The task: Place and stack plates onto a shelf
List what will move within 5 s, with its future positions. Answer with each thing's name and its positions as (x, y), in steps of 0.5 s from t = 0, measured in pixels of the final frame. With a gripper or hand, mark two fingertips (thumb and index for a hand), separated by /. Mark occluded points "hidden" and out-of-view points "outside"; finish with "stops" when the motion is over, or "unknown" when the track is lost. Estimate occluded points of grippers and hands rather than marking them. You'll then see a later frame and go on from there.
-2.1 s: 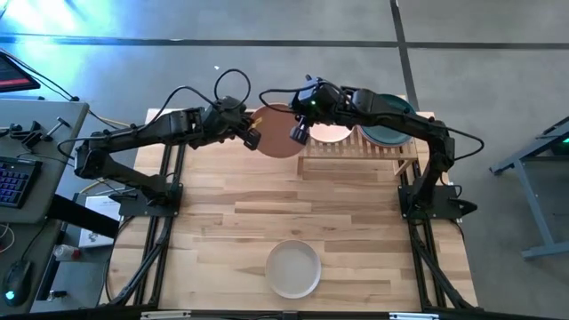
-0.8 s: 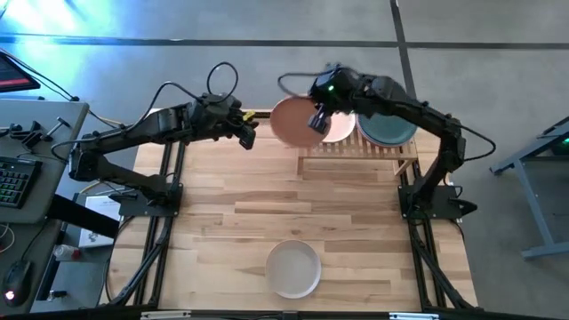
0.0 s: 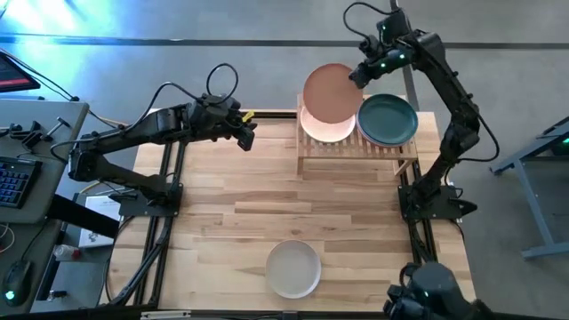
pink plate: (333, 93) (329, 109) (328, 111) (328, 113) (327, 115) stops
robot's left gripper: (251, 120)/(256, 124) (251, 120)/(256, 124) (251, 120)/(256, 124) (251, 120)/(256, 124) (251, 120)/(256, 124) (252, 125)/(256, 130) (256, 162)/(260, 166) (271, 194)/(275, 198) (277, 222)/(281, 227) (278, 236)/(281, 241) (278, 240)/(281, 245)
robot's right gripper: (349, 78)/(349, 78) (344, 93)/(344, 93) (344, 96)/(344, 96) (341, 96)/(342, 96) (341, 96)/(344, 93) (339, 103)/(342, 101) (330, 132)/(331, 128) (324, 152)/(327, 148) (323, 176)/(326, 171) (323, 186)/(327, 181) (323, 186)/(327, 181)

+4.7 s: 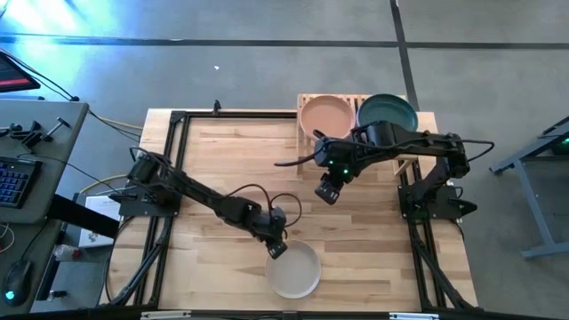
off-white plate: (293, 268) (293, 268) (293, 268) (293, 268) (293, 269) (289, 262) (287, 228) (285, 193) (287, 170) (292, 163) (294, 162)
robot's left gripper: (278, 239)/(281, 244) (278, 240)/(281, 245) (277, 241)/(280, 246) (277, 241)/(280, 246) (276, 244)/(279, 249) (278, 246)/(278, 246) (274, 216)/(274, 216) (265, 172)/(265, 172) (266, 149)/(266, 149) (271, 142)/(271, 142) (272, 141)/(273, 142)
robot's right gripper: (323, 187)/(327, 181) (323, 185)/(326, 180) (322, 185)/(327, 180) (322, 184)/(327, 179) (322, 184)/(326, 179) (322, 184)/(326, 179) (320, 170)/(324, 165) (316, 160)/(320, 155) (311, 150)/(315, 145) (312, 147)/(316, 142) (313, 147)/(313, 147)

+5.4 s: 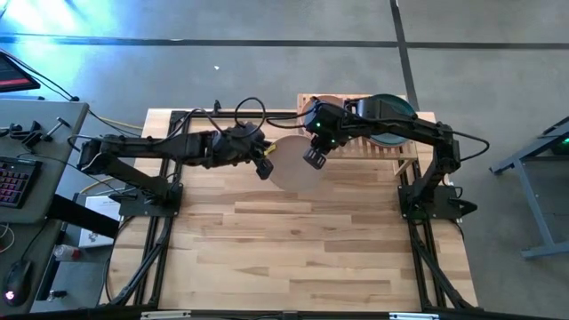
off-white plate: (295, 164) (301, 163) (313, 148) (323, 112) (330, 87) (329, 105) (328, 111) (329, 113) stops
robot's left gripper: (274, 143)/(275, 145) (273, 140)/(277, 145) (268, 132)/(272, 137) (268, 133)/(272, 137) (267, 132)/(271, 136) (266, 131)/(271, 136) (266, 130)/(271, 136) (264, 133)/(269, 138) (264, 133)/(269, 138) (258, 132)/(262, 137) (233, 137)/(236, 142)
robot's right gripper: (313, 146)/(313, 146) (317, 143)/(317, 143) (327, 127)/(327, 127) (341, 96)/(341, 96) (349, 77)/(349, 77) (348, 95)/(348, 95) (347, 100)/(347, 100) (347, 100)/(348, 99) (347, 101)/(351, 99) (341, 109)/(344, 106) (340, 105)/(342, 100)

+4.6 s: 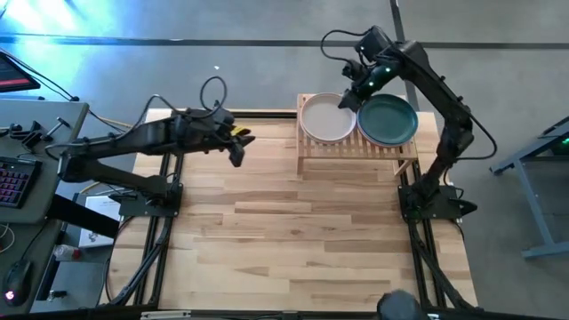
robot's left gripper: (252, 132)/(256, 137) (230, 140)/(233, 145) (229, 153)/(232, 158) (229, 162)/(230, 168) (226, 166)/(227, 172) (225, 166)/(227, 172) (225, 165)/(227, 172) (225, 165)/(227, 172) (225, 165)/(227, 172) (225, 164)/(227, 170) (222, 159)/(225, 165)
robot's right gripper: (339, 108)/(341, 104) (344, 106)/(346, 100) (366, 109)/(368, 103) (372, 108)/(374, 102) (370, 105)/(372, 99) (375, 101)/(376, 94) (475, 118)/(477, 109) (468, 138)/(470, 129) (420, 146)/(418, 138) (405, 162)/(400, 155) (407, 172)/(401, 165)

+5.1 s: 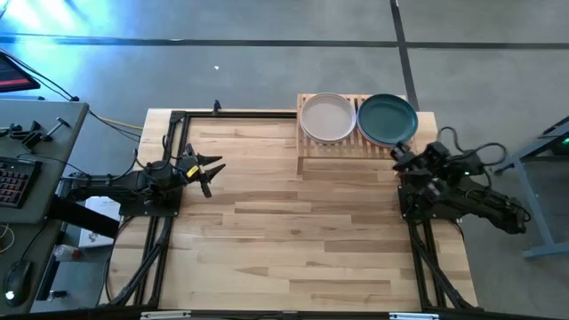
robot's right gripper: (399, 174)/(393, 168) (371, 180)/(368, 174) (358, 183)/(357, 177) (355, 186)/(354, 181) (354, 178)/(354, 173) (354, 181)/(354, 176) (354, 186)/(353, 182) (355, 195)/(354, 190) stops

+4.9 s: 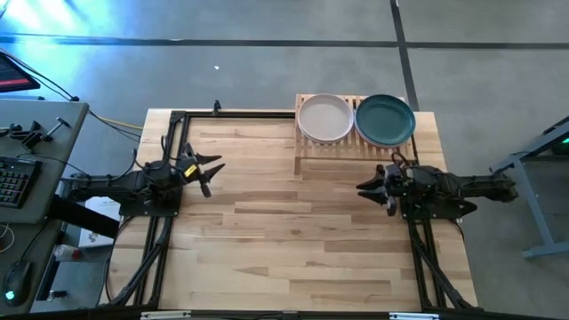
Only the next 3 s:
human hand: outside outside outside outside (0, 291)/(11, 269) (0, 295)/(4, 280) (0, 294)/(7, 282)

